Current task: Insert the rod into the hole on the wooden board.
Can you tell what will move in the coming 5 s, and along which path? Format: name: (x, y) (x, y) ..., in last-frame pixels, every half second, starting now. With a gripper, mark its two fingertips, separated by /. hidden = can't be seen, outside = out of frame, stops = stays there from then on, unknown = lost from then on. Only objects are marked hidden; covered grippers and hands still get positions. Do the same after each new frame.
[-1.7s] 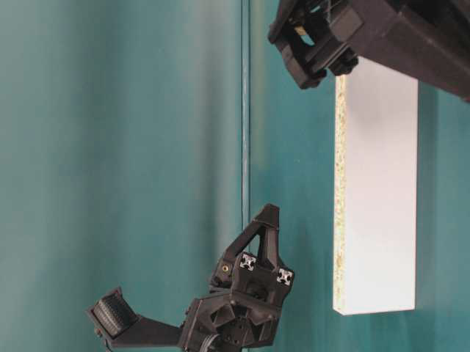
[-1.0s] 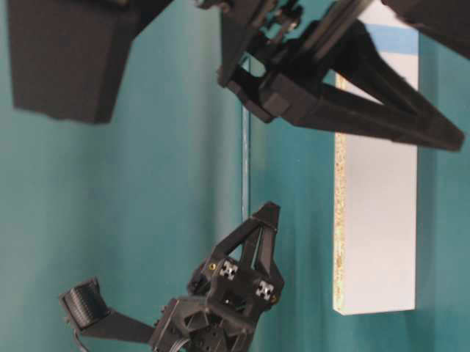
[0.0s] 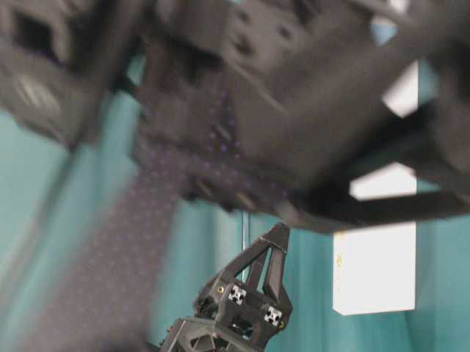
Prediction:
left gripper: (285, 225)/(279, 224) (311, 241)/(294, 239) (337, 256)/(308, 254) (360, 263)/(323, 258) (382, 269)/(339, 261) (401, 274)/(351, 264) (404, 272)/(350, 264) stops

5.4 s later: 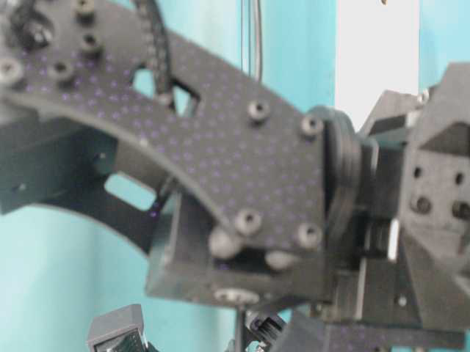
small wooden rod: hidden hidden hidden hidden (369, 300) (245, 160) (219, 127) (181, 121) (178, 114) (198, 100) (220, 54)
left gripper: (407, 270)/(350, 263) (407, 270)/(350, 263) (408, 270)/(350, 263) (408, 270)/(350, 263) (409, 270)/(350, 264) (421, 274)/(351, 268) (423, 275)/(353, 270) (424, 276)/(356, 272) (412, 283)/(364, 281) (402, 279)/(369, 278) (397, 277)/(378, 278)
right gripper: outside outside outside outside (360, 332)/(354, 317) (224, 188)/(232, 174) (195, 154)/(208, 141) (155, 141)/(169, 131) (150, 132)/(165, 122) (170, 118)/(185, 108) (194, 74)/(209, 63)

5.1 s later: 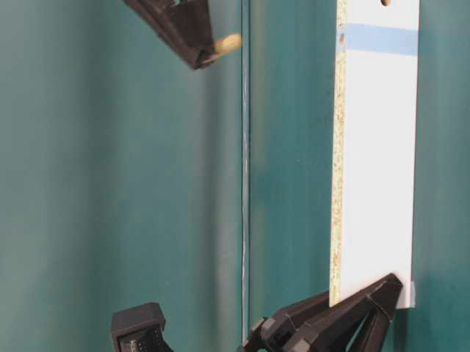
small wooden rod: (224, 46) (221, 35) (255, 37) (300, 31) (315, 34) (327, 42) (330, 44) (333, 42) (336, 35) stops
left gripper: (397, 277)/(379, 279) (403, 279)/(385, 281) (408, 279)/(388, 279) (410, 278)/(391, 277) (410, 279)/(391, 278) stops
right gripper: (198, 66)/(212, 56) (195, 52)/(211, 42) (231, 52)/(246, 43) (276, 46)/(291, 36) (292, 50)/(307, 39) (304, 57)/(320, 47) (307, 59)/(323, 49) (310, 56)/(326, 46) (314, 46)/(330, 36) (318, 36)/(334, 28) (327, 42)/(343, 33)

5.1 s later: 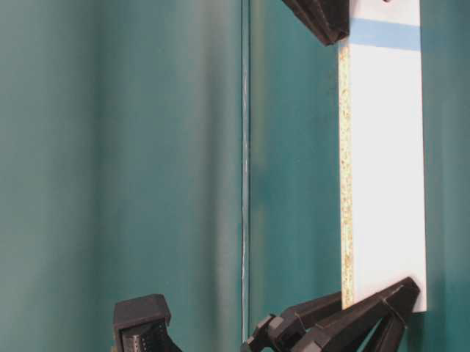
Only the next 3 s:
left gripper: (413, 281)/(394, 280) (414, 281)/(395, 281) (415, 282)/(396, 282) (416, 283)/(397, 282) (418, 285)/(399, 284) (433, 298)/(398, 289) (455, 318)/(397, 298)
right gripper: (330, 43)/(345, 34) (329, 43)/(348, 32) (329, 42)/(352, 30) (328, 41)/(355, 27) (317, 23)/(362, 7) (269, 31)/(295, 9) (257, 27)/(281, 6)

